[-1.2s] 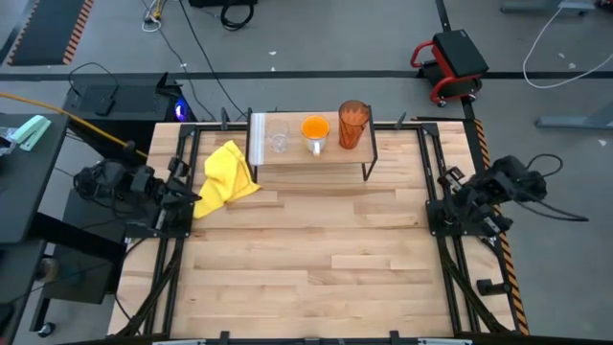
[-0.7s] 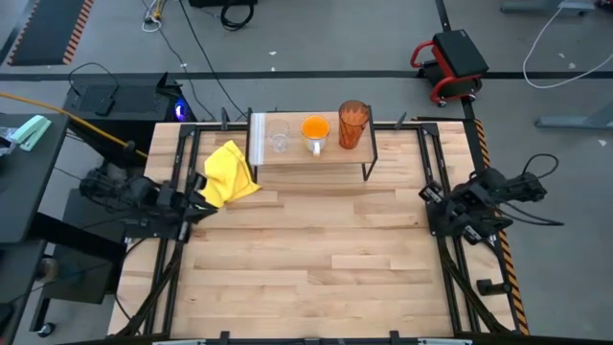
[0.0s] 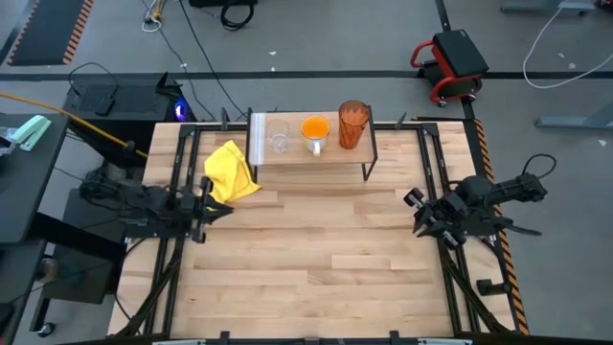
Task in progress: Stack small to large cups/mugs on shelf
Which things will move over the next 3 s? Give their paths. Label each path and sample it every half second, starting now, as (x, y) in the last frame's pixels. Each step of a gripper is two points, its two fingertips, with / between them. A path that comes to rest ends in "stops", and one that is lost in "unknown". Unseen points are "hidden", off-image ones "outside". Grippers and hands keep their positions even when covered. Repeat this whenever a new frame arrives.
robot's right gripper: (416, 235)/(412, 232) (405, 242)/(402, 239) stops

